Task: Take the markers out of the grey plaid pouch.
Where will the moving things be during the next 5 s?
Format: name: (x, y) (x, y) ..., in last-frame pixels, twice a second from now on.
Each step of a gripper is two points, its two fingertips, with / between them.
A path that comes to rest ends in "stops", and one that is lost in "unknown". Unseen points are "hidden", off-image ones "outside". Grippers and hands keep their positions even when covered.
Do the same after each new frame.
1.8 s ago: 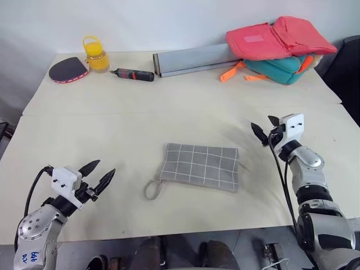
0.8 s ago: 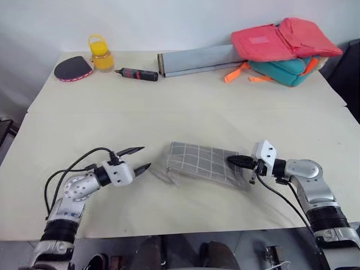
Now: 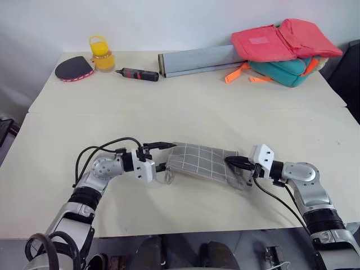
grey plaid pouch: (205, 164) (205, 163) (196, 148) (187, 133) (191, 133) (184, 136) (177, 139) (177, 139) (179, 139) (184, 140) (190, 139)
left gripper: (177, 145)/(174, 164) (179, 156)/(177, 160) (173, 149)/(172, 153) (167, 142)/(166, 146) (170, 142)/(169, 146) (159, 143)/(158, 147) (149, 144)/(149, 148) (150, 145)/(150, 149) (154, 144)/(155, 149) (160, 143)/(161, 147) (164, 142)/(166, 147)
right gripper: (224, 159)/(226, 163) (224, 159)/(226, 162) (203, 155)/(199, 164) (183, 151)/(173, 166) (175, 154)/(171, 160) (200, 148)/(199, 151) (224, 138)/(220, 145) (205, 140)/(202, 147) (177, 144)/(177, 147) (174, 140)/(173, 145) (180, 135)/(178, 144)

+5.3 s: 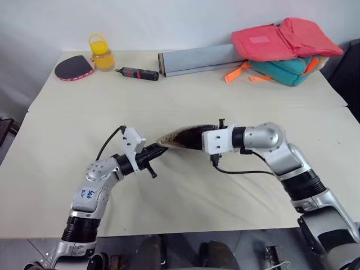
grey plaid pouch: (194, 138) (196, 139) (197, 139) (198, 139) (198, 137) (198, 138) (198, 140) (199, 141) (199, 140) (199, 137) (205, 145)
black marker with red cap: hidden hidden hidden hidden (211, 132) (234, 98) (251, 135) (247, 137) (247, 136) hidden hidden
left gripper: (165, 143)/(169, 147) (172, 142)/(175, 147) (172, 144)/(175, 148) (172, 145)/(175, 149) (171, 143)/(173, 146) (169, 142)/(171, 145) (168, 143)/(171, 147) (169, 145)/(172, 148) (169, 145)/(172, 148) (171, 142)/(174, 146) (179, 152)/(182, 155)
right gripper: (177, 136)/(177, 143) (181, 139)/(183, 150) (179, 141)/(181, 148) (182, 141)/(183, 146) (204, 127)/(203, 133) (229, 93)/(227, 101) (241, 132)/(241, 137) (241, 130)/(238, 138) (242, 92)/(235, 107) (181, 133)/(181, 138) (183, 146)/(184, 150)

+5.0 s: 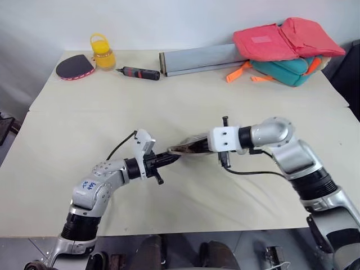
grey plaid pouch: (205, 145) (213, 155) (211, 158) (206, 159) (206, 157) (211, 155) (214, 155) (218, 152) (217, 151) (216, 148) (211, 143)
left gripper: (179, 152)/(182, 155) (187, 160)/(188, 163) (186, 161)/(188, 165) (184, 160)/(186, 164) (184, 159)/(186, 162) (187, 156)/(188, 160) (186, 158)/(188, 162) (183, 153)/(188, 158) (186, 143)/(192, 152) (186, 148)/(188, 150) (180, 144)/(182, 146)
right gripper: (183, 146)/(184, 150) (195, 152)/(196, 158) (194, 155)/(197, 164) (192, 154)/(196, 165) (192, 153)/(196, 164) (196, 151)/(198, 157) (196, 151)/(197, 157) (200, 146)/(202, 155) (202, 147)/(203, 156) (209, 143)/(210, 153) (211, 127)/(210, 139)

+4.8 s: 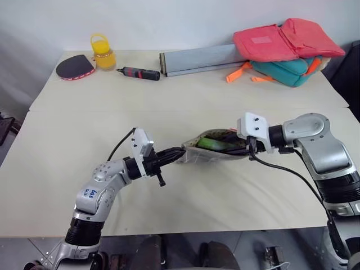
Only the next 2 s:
grey plaid pouch: (216, 146) (205, 139) (143, 103) (147, 115) (150, 127)
green highlighter marker: (218, 146) (195, 108) (220, 131) (221, 141) (223, 150)
left gripper: (184, 148)/(186, 151) (174, 138)/(175, 140) (112, 103)/(114, 106) (108, 125)/(117, 131) (104, 147)/(119, 156)
right gripper: (217, 140)/(217, 151) (204, 108)/(200, 122) (223, 127)/(219, 138) (235, 128)/(227, 141) (247, 128)/(235, 145)

